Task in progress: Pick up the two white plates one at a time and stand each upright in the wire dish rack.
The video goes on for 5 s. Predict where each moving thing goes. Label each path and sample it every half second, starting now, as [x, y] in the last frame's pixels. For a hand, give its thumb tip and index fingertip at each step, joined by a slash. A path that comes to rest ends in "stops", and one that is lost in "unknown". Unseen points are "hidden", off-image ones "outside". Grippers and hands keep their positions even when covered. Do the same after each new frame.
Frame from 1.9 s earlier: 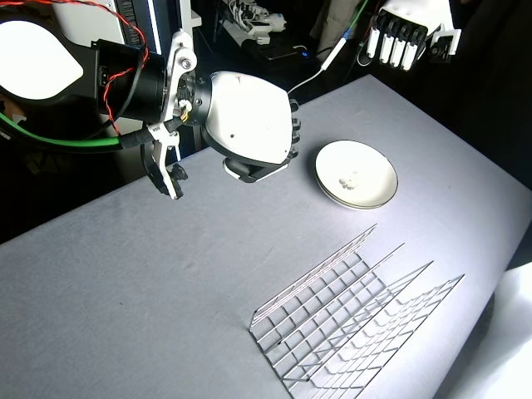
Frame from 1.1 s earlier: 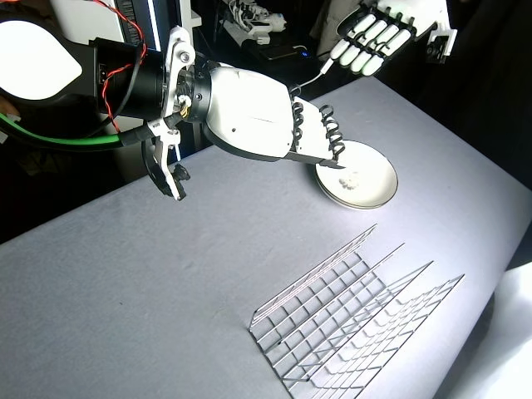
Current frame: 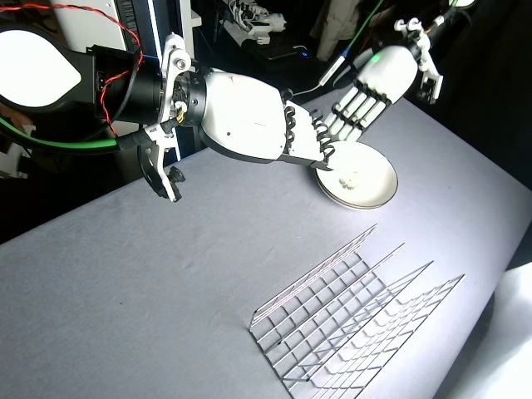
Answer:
white plate with dark rim: [357, 174] [357, 174] [357, 174] [357, 174] [357, 174] [357, 174] [357, 174] [357, 174] [355, 175] [348, 180] [347, 180]
left robot hand: [299, 151]/[327, 136] [289, 150]/[317, 132] [279, 144]/[324, 134] [268, 138]/[331, 137] [269, 157]/[336, 151] [268, 169]/[337, 162] [265, 172]/[335, 164] [263, 173]/[338, 161] [263, 173]/[340, 160] [255, 171]/[339, 161] [258, 204]/[347, 170]
right robot hand: [335, 84]/[321, 131] [343, 109]/[335, 152] [348, 114]/[342, 157] [353, 119]/[349, 163] [356, 122]/[353, 166] [358, 123]/[355, 168] [358, 121]/[356, 166] [356, 117]/[356, 163] [352, 121]/[352, 165] [340, 131]/[343, 175] [337, 133]/[340, 178]

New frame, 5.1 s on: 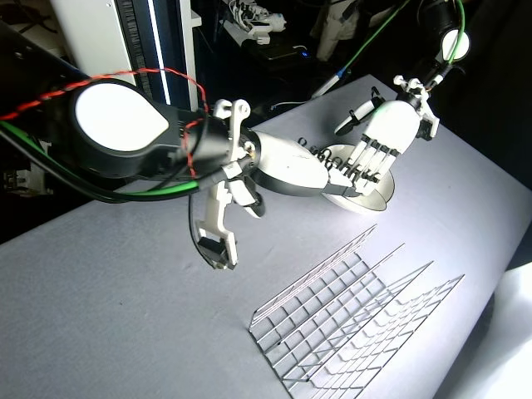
white plate with dark rim: [347, 180] [347, 180] [346, 180] [346, 180] [346, 180] [346, 179] [346, 179] [346, 178] [349, 174] [352, 170] [378, 159]
left robot hand: [259, 213]/[349, 172] [273, 205]/[350, 176] [286, 201]/[352, 178] [299, 198]/[353, 180] [312, 196]/[355, 181] [320, 193]/[357, 180] [326, 189]/[358, 178] [332, 185]/[360, 175] [337, 176]/[367, 167] [341, 168]/[374, 158] [366, 149]/[399, 140]
right robot hand: [337, 133]/[340, 178] [337, 133]/[340, 178] [337, 133]/[341, 177] [339, 133]/[343, 177] [340, 133]/[345, 176] [346, 124]/[353, 168] [356, 109]/[365, 154] [365, 95]/[377, 141] [375, 82]/[393, 127] [386, 70]/[409, 113] [389, 67]/[412, 114]

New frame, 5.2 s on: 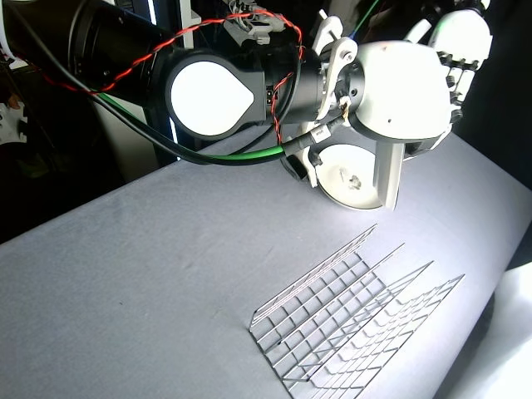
white plate with dark rim: [388, 155] [408, 162] [419, 188] [408, 222] [389, 254] [387, 275] [360, 304] [348, 312] [344, 313] stops
wire dish rack: [351, 321] [351, 321] [351, 321] [351, 321] [351, 321] [351, 321] [350, 319] [348, 319] [343, 317] [339, 313] [339, 313]
left robot hand: [377, 141]/[409, 132] [400, 144]/[436, 139] [411, 166]/[449, 165] [400, 200]/[438, 204] [380, 234]/[417, 243] [370, 264]/[405, 278] [338, 298]/[370, 313] [321, 306]/[354, 323] [310, 293]/[356, 330] [307, 261]/[379, 321] [331, 222]/[425, 261]
right robot hand: [391, 67]/[413, 114] [392, 69]/[414, 118] [375, 79]/[397, 128] [360, 93]/[380, 140] [350, 106]/[367, 150] [349, 115]/[362, 160] [350, 121]/[363, 165] [353, 123]/[367, 167] stops

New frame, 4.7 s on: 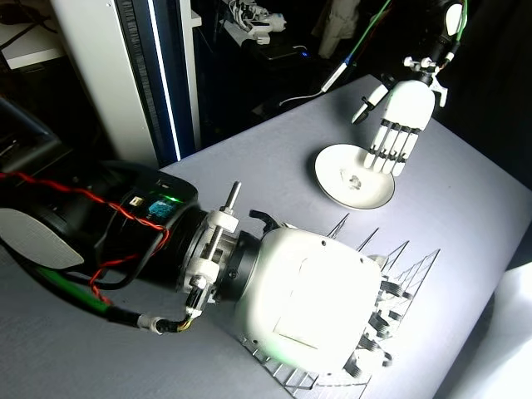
white plate with dark rim: [355, 177] [355, 177] [356, 177] [363, 174] stops
left robot hand: [309, 248]/[391, 311] [341, 210]/[439, 240] [324, 181]/[435, 169] [291, 167]/[400, 138] [289, 171]/[384, 145] [302, 181]/[381, 153] [315, 191]/[378, 161] [323, 190]/[378, 163] [330, 188]/[376, 165] [337, 184]/[369, 170] [343, 179]/[372, 167]

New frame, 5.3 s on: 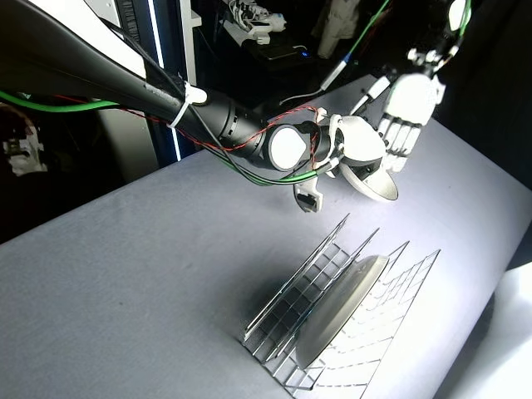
white plate with dark rim: [367, 172] [360, 169] [354, 163] [363, 156] [373, 150] [383, 145] [378, 152] [371, 172] [365, 196] [357, 218] [349, 231]
left robot hand: [346, 175]/[373, 165] [344, 168]/[370, 158] [341, 155]/[368, 147] [350, 144]/[378, 137] [359, 133]/[389, 127] [369, 123]/[399, 118] [366, 129]/[396, 129] [361, 148]/[391, 151] [355, 172]/[386, 178] [347, 198]/[378, 206] [338, 217]/[367, 225]
right robot hand: [349, 116]/[371, 162] [365, 109]/[390, 156] [377, 101]/[404, 146] [380, 99]/[406, 144] stops

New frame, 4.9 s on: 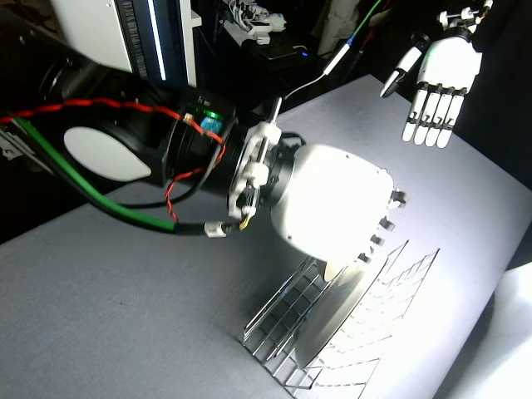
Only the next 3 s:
white plate with dark rim: [342, 312] [339, 315] [332, 325] [327, 332] stops
white plate with dark rim: [351, 228] [346, 238] [344, 243] stops
left robot hand: [340, 212]/[370, 221] [333, 223]/[364, 231] [328, 223]/[372, 232] [324, 214]/[399, 225] [334, 193]/[431, 201] [350, 165]/[437, 164] [353, 152]/[397, 138]
right robot hand: [382, 96]/[406, 140] [378, 97]/[402, 141] [377, 97]/[400, 141] [376, 97]/[399, 141] [369, 91]/[389, 135] [357, 81]/[373, 117] [352, 72]/[370, 97]

